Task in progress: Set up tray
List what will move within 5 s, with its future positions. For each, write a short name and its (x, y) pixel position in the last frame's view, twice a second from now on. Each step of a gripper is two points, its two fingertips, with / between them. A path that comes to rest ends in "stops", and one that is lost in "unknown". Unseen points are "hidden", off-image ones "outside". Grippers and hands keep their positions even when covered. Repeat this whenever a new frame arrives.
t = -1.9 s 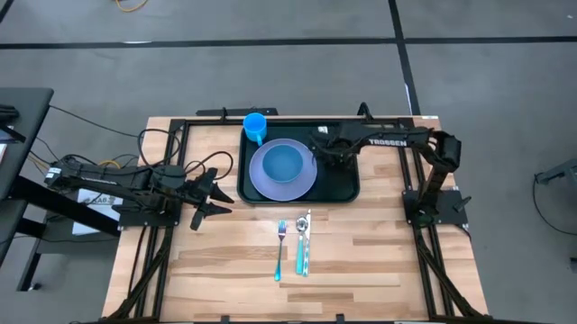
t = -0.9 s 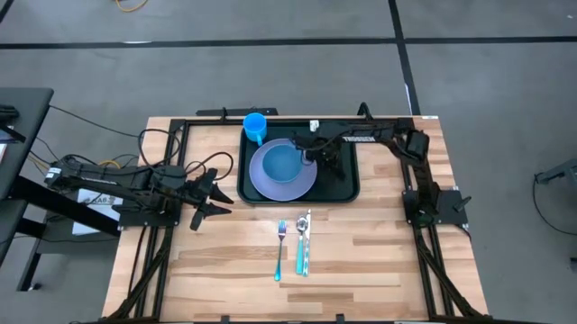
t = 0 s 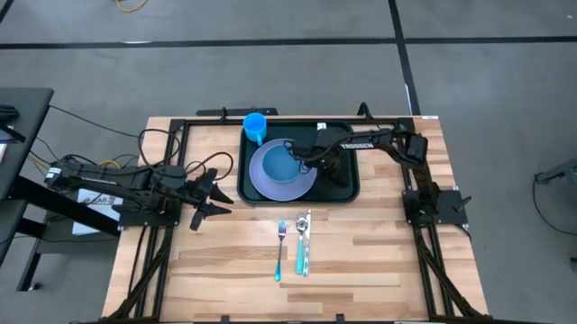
robot's left gripper: (234, 204)/(232, 211) (234, 204)/(232, 211) (234, 204)/(232, 211) (234, 204)/(232, 212) (234, 203)/(232, 211) (244, 206)/(243, 214) (262, 214)/(260, 222) (253, 236)/(248, 243) (221, 191)/(218, 200) (190, 169)/(189, 179) (190, 170)/(189, 179)
robot's right gripper: (332, 175)/(332, 175) (333, 178)/(334, 175) (332, 185)/(333, 176) (312, 152)/(316, 142) (332, 164)/(335, 157) (334, 188)/(338, 183) (328, 195)/(334, 189) (305, 216)/(310, 211) (287, 219)/(290, 217) (273, 232)/(279, 230) (279, 221)/(287, 217)

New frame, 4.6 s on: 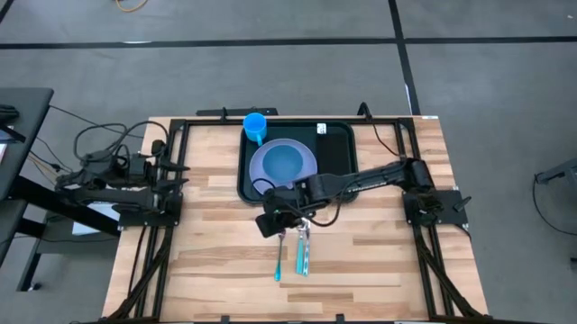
robot's left gripper: (190, 170)/(189, 180) (189, 169)/(188, 179) (184, 164)/(183, 175) (179, 185)/(175, 195) (178, 188)/(174, 198) stops
robot's right gripper: (273, 231)/(280, 228) (279, 222)/(288, 219) (279, 230)/(286, 228) (267, 241)/(273, 240) (271, 243)/(278, 243) (273, 246)/(280, 245) stops

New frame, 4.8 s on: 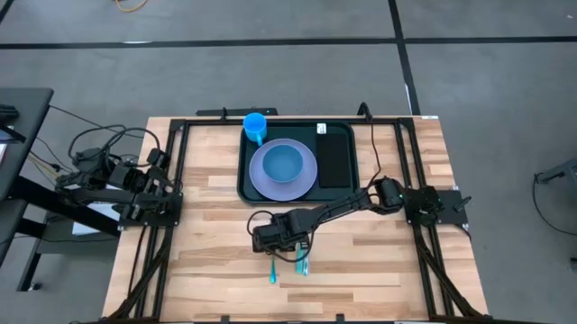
iridescent fork: (273, 253) (275, 253) (276, 253) (277, 253) (278, 252) (283, 244) (296, 220) (306, 191) (331, 163) (334, 155) (335, 154)
robot's right gripper: (275, 250)/(282, 249) (277, 249)/(282, 248) (278, 248)/(282, 247) (280, 246)/(281, 246) (277, 246)/(277, 246) (282, 243)/(282, 243) (301, 223)/(301, 223) (299, 186)/(299, 186) (336, 161)/(336, 161) (334, 152)/(334, 152) (335, 153)/(335, 153)

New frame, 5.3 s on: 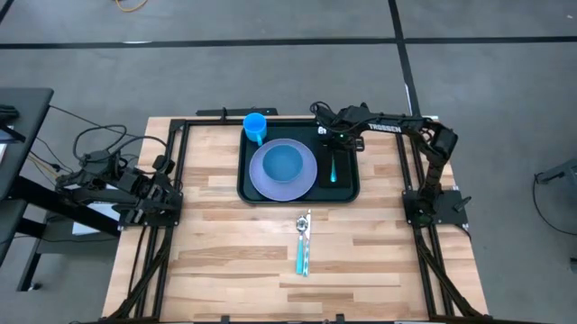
robot's right gripper: (332, 153)/(332, 153) (332, 157)/(332, 157) (330, 158)/(332, 158) (330, 158)/(332, 158) (322, 173)/(324, 172) (298, 224)/(299, 224) (285, 234)/(285, 234) (281, 225)/(283, 225) (288, 228)/(296, 228) (291, 230)/(298, 230) (293, 240)/(301, 240)

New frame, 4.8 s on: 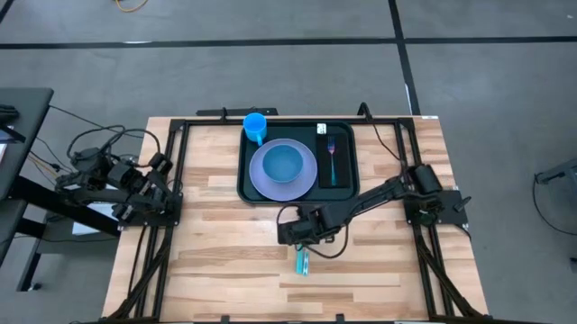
spoon with turquoise handle: (300, 246) (300, 246) (300, 246) (298, 247) (297, 249) (296, 250) (295, 247) (298, 245) (304, 236) (316, 207) (328, 172)
robot's right gripper: (293, 239)/(300, 239) (295, 239)/(302, 239) (296, 237)/(304, 237) (297, 240)/(304, 240) (292, 246)/(300, 245) (297, 245)/(299, 245) (295, 244)/(297, 244) (296, 240)/(298, 239) (298, 234)/(300, 233) (311, 207)/(312, 207) (327, 168)/(328, 168)

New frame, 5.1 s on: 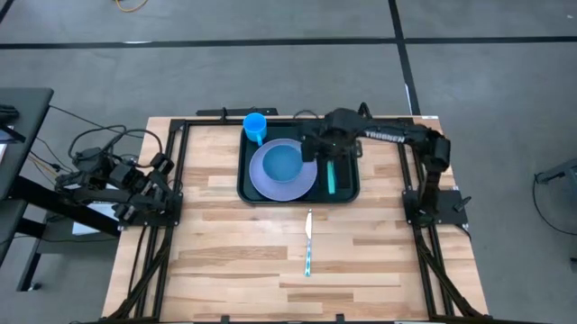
spoon with turquoise handle: (330, 165) (330, 148) (324, 149) (324, 157) (324, 164) stops
robot's right gripper: (328, 161)/(329, 161) (327, 143)/(329, 143) (324, 150)/(326, 149) (323, 156)/(324, 156) (323, 164)/(324, 164) (322, 163)/(324, 163) (321, 164)/(325, 163) (321, 164)/(326, 163) (324, 156)/(328, 155) (315, 181)/(320, 180) (295, 253)/(300, 252)

